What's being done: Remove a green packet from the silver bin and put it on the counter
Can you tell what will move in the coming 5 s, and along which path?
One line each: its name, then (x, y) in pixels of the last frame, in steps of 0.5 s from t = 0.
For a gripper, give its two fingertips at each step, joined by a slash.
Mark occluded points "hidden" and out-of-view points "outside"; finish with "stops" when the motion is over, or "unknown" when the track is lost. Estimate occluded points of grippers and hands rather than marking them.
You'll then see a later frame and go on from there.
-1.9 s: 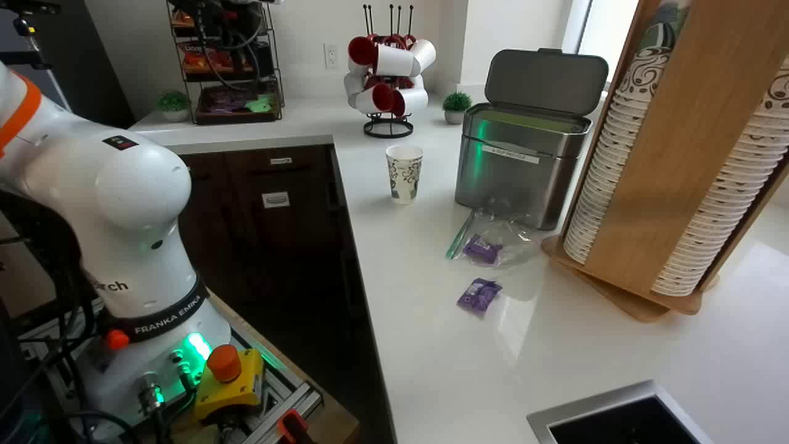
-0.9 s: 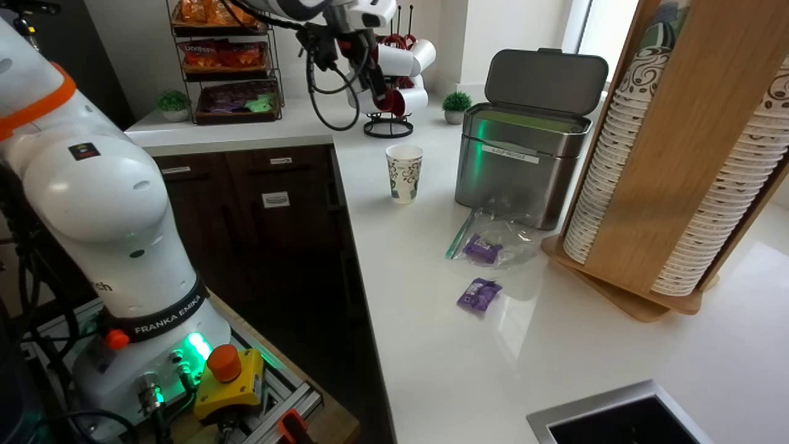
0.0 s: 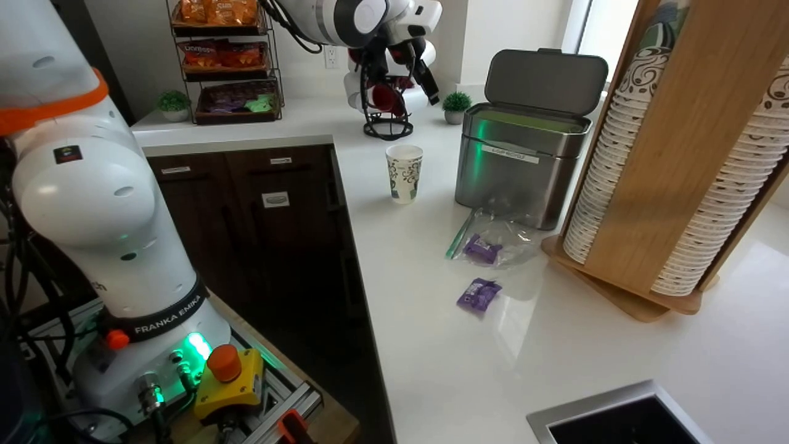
gripper: (435, 102)/(421, 83) (435, 102)/(421, 84) (435, 102)/(421, 84) (422, 107)/(411, 86) (434, 86)/(423, 67) (478, 89)/(454, 71) (499, 107)/(470, 91) (518, 116)/(487, 103) (522, 116)/(490, 103) stops

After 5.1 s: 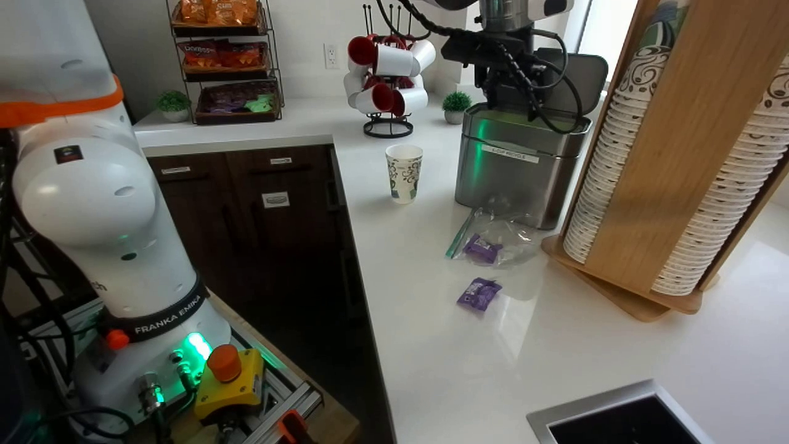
gripper: (532, 120)/(494, 110) (542, 127)/(504, 119) (538, 133)/(501, 126) (535, 141)/(499, 134) (535, 146)/(498, 138) (528, 151)/(492, 143) (524, 152)/(488, 144) (520, 157)/(486, 148) (519, 160)/(484, 151) (510, 165)/(482, 157) (496, 165)/(488, 162)

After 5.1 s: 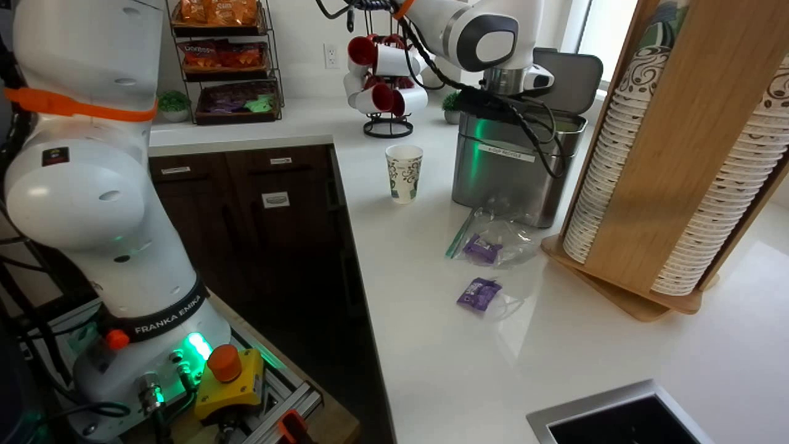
gripper: (494, 164)/(489, 163) (493, 156)/(493, 156) (500, 133)/(500, 133) (504, 106)/(504, 106) (501, 92)/(500, 92) (509, 109)/(487, 105) (510, 124)/(475, 112) (507, 132)/(473, 118) (512, 139)/(478, 125) (524, 142)/(490, 129) (521, 142)/(488, 130)

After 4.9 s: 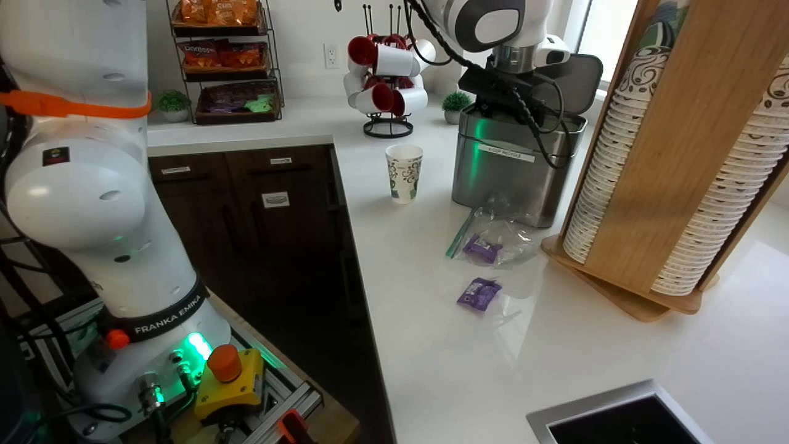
gripper: (521, 143)/(488, 130) (522, 144)/(489, 132) (518, 153)/(486, 140) (516, 158)/(484, 145) (516, 159)/(485, 146) (517, 159)/(485, 145) (518, 156)/(486, 144) (517, 158)/(485, 145) (510, 167)/(479, 154) stops

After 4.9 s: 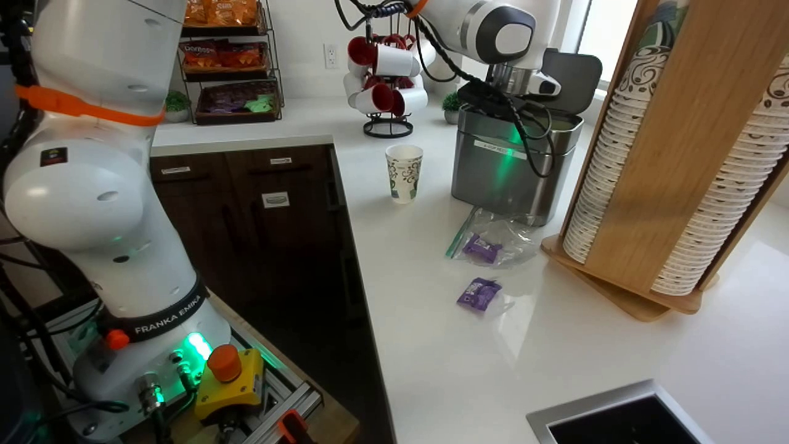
green packet: hidden hidden hidden hidden hidden hidden hidden (489, 91) (477, 82) (466, 96) (456, 132)
gripper: (506, 170)/(476, 156) (503, 171)/(474, 156) (500, 171)/(477, 159) (493, 169)/(482, 163) (493, 166)/(484, 161) (492, 147)/(483, 142) (493, 118)/(483, 114) (496, 100)/(485, 97) (487, 83)/(476, 80) (472, 101)/(461, 98) (465, 130)/(454, 126)

